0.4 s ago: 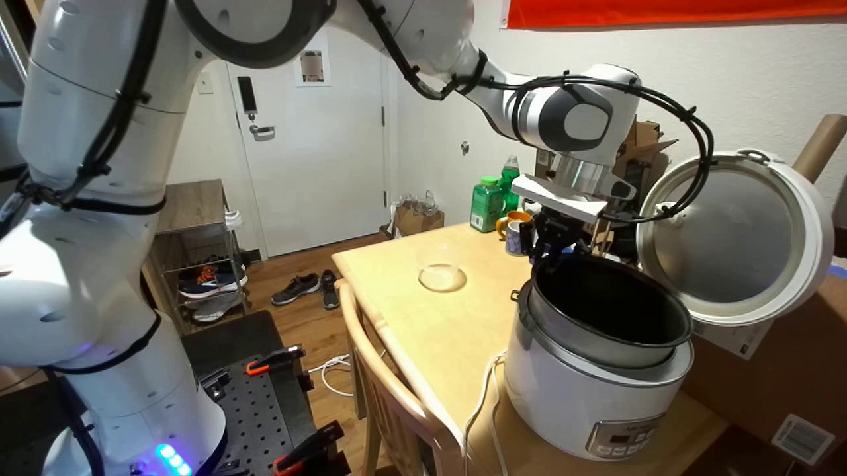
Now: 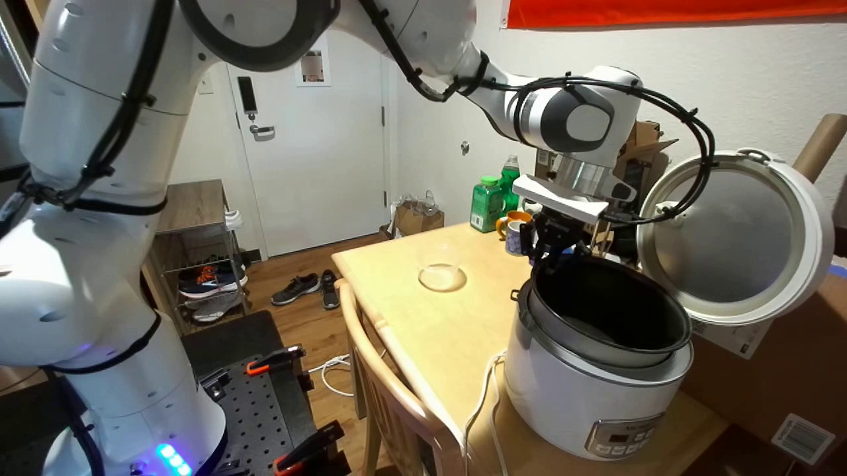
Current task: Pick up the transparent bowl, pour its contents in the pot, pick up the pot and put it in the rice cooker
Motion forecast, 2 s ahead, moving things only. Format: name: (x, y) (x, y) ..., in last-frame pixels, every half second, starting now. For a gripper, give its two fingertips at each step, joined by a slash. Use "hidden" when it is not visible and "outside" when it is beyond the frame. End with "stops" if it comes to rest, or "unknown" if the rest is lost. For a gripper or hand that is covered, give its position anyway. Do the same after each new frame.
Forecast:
gripper: (540, 282)/(536, 281) (544, 284)/(533, 278) (542, 273)/(541, 273) (538, 247)/(538, 247) (515, 223)/(515, 222)

